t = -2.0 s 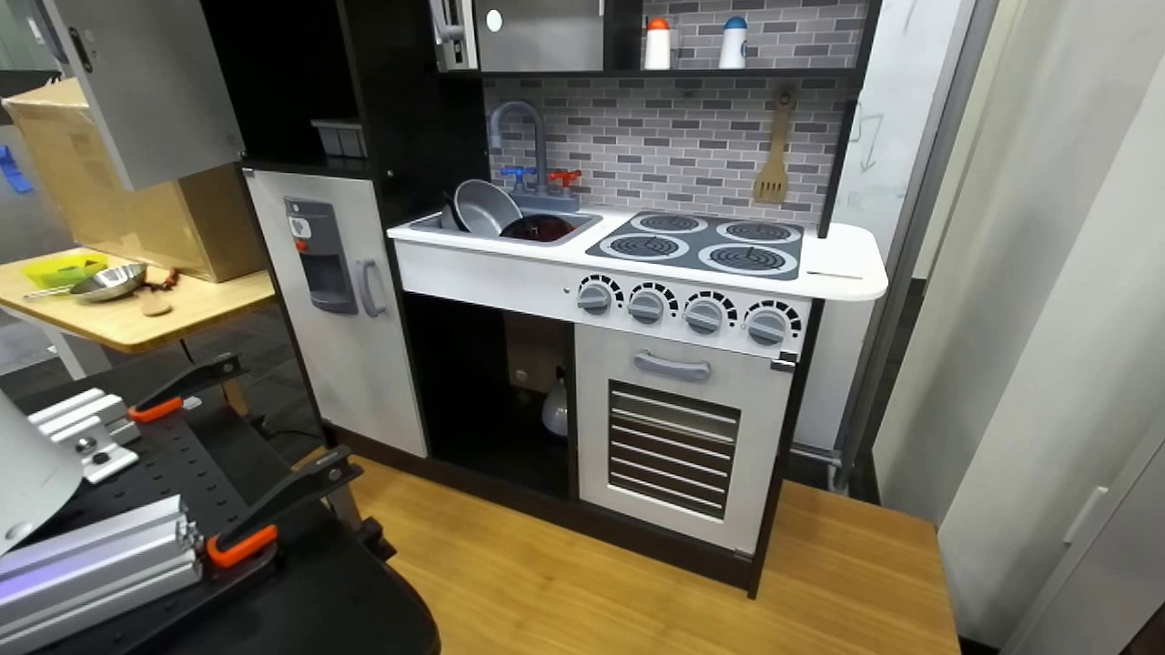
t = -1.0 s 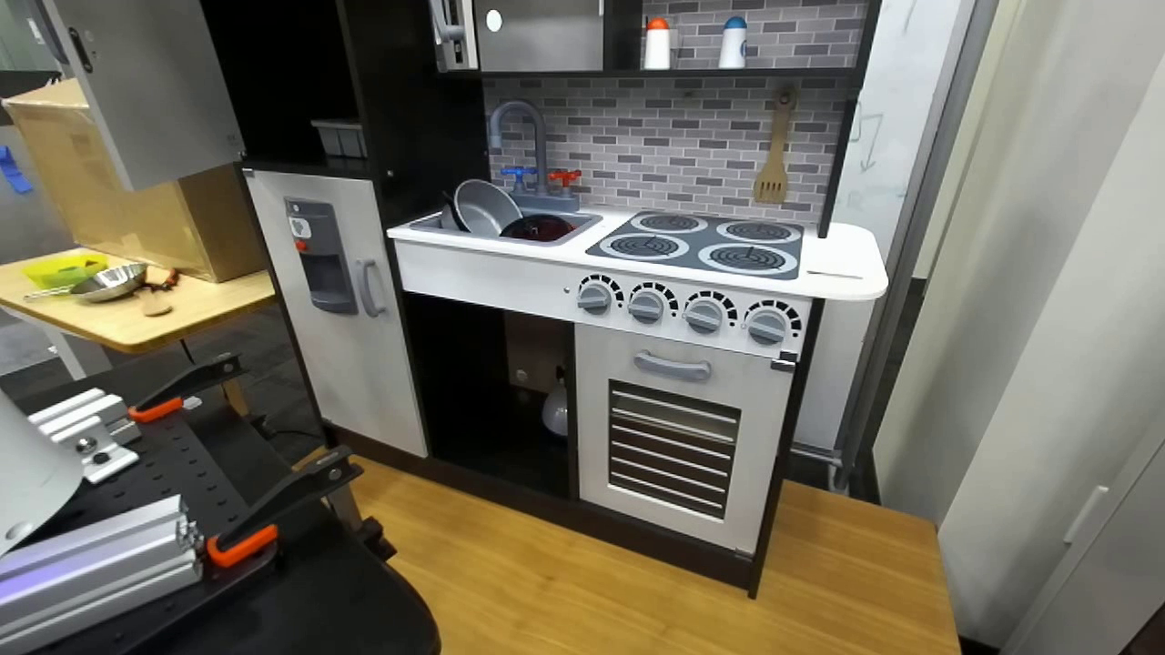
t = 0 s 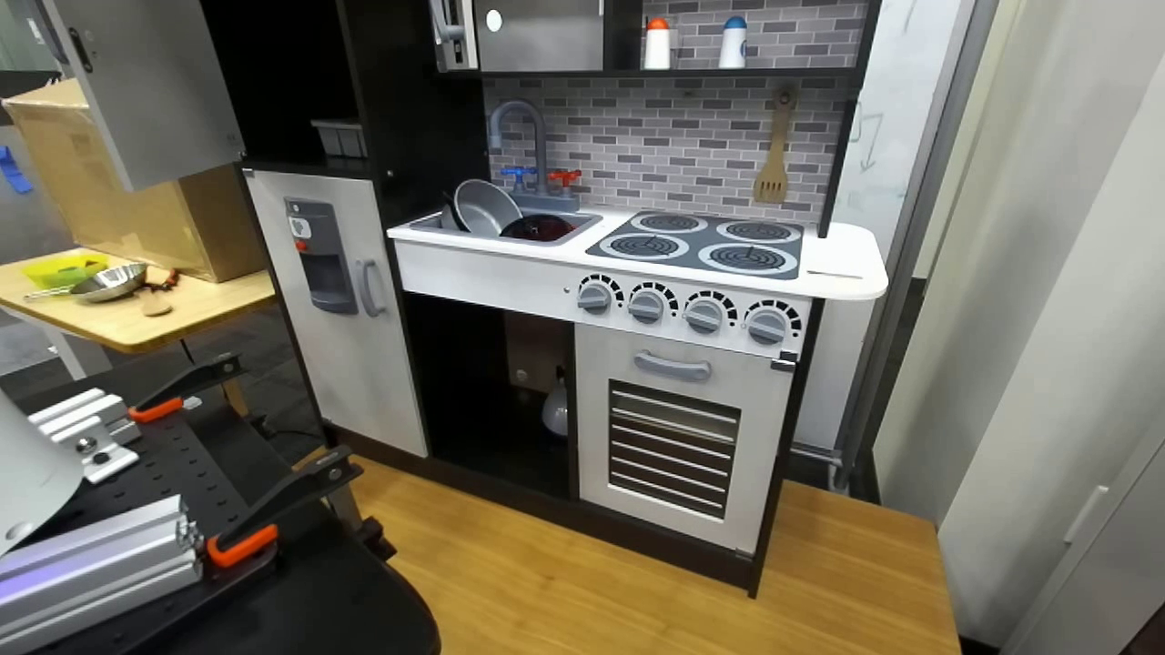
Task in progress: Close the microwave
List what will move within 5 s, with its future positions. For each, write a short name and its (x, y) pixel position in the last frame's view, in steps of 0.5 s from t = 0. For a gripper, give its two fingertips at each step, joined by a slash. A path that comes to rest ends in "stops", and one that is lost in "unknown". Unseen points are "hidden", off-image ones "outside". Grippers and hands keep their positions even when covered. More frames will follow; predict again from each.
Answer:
gray toy microwave door: (451, 25) (451, 25) (451, 25) (452, 25) (457, 25) (470, 25) (480, 25) (491, 25) (499, 25) (506, 25) (512, 25)
black robot gripper: outside outside outside outside outside outside outside outside (541, 7)/(548, 4) (560, 10)/(567, 7) (579, 14)/(586, 9)

